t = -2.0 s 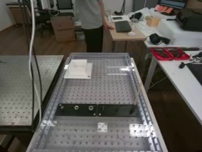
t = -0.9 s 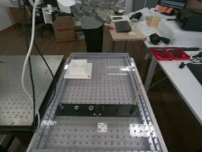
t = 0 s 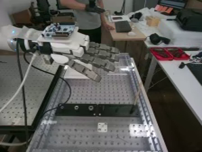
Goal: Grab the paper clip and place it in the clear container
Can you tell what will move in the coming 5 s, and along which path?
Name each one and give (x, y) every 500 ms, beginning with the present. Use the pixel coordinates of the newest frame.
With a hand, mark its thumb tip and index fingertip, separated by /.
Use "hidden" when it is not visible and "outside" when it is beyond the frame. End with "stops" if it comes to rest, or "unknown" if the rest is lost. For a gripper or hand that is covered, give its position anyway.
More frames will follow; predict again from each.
five-fingered robot hand: (103, 55)/(119, 52) (96, 97)/(107, 95) (100, 118)/(107, 116) (107, 123)/(112, 119) (108, 125)/(113, 122) (109, 125)/(114, 123) (108, 124)/(113, 121) (108, 122)/(113, 119) (108, 123)/(113, 120) (109, 124)/(113, 121) (108, 117)/(112, 114)
human hand, black glove on the left: (101, 9)/(105, 11) (102, 20)/(106, 22) (107, 27)/(111, 28) (108, 29)/(112, 31) (108, 31)/(112, 33) (109, 32)/(113, 34) (109, 32)/(113, 34) (109, 32)/(113, 34) (109, 33)/(113, 34) (109, 33)/(113, 35) (109, 28)/(113, 29)
human hand, bare on the right: (107, 30)/(114, 29) (104, 31)/(111, 31) (102, 31)/(108, 31) outside outside outside outside outside outside outside outside

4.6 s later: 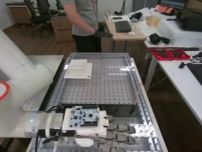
five-fingered robot hand: (109, 124)/(113, 121) (108, 116)/(112, 112) (105, 94)/(110, 90) (102, 60)/(106, 55) (101, 47)/(106, 42) (106, 49)/(110, 46) (112, 53)/(121, 50) (119, 59)/(135, 56) (120, 60)/(137, 58) (119, 57)/(137, 54) (115, 42)/(133, 38)
human hand, black glove on the left: (109, 34)/(113, 35) (108, 27)/(113, 28) (107, 18)/(111, 18) (104, 9)/(109, 9) (104, 7)/(108, 8) (107, 10)/(111, 11) (110, 13)/(114, 14) (112, 15)/(117, 16) (112, 14)/(118, 15) (109, 6)/(114, 8) outside
human hand, bare on the right: outside outside (102, 31)/(108, 31) (103, 30)/(109, 31) (103, 30)/(109, 31) outside outside (103, 29)/(108, 30) (105, 28)/(111, 28) (111, 25)/(117, 24) (115, 26)/(122, 25)

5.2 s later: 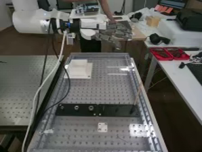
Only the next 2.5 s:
five-fingered robot hand: (110, 33)/(129, 27) (99, 25)/(121, 19) (101, 24)/(122, 17) (103, 21)/(123, 15) (103, 22)/(124, 16) (104, 23)/(124, 17)

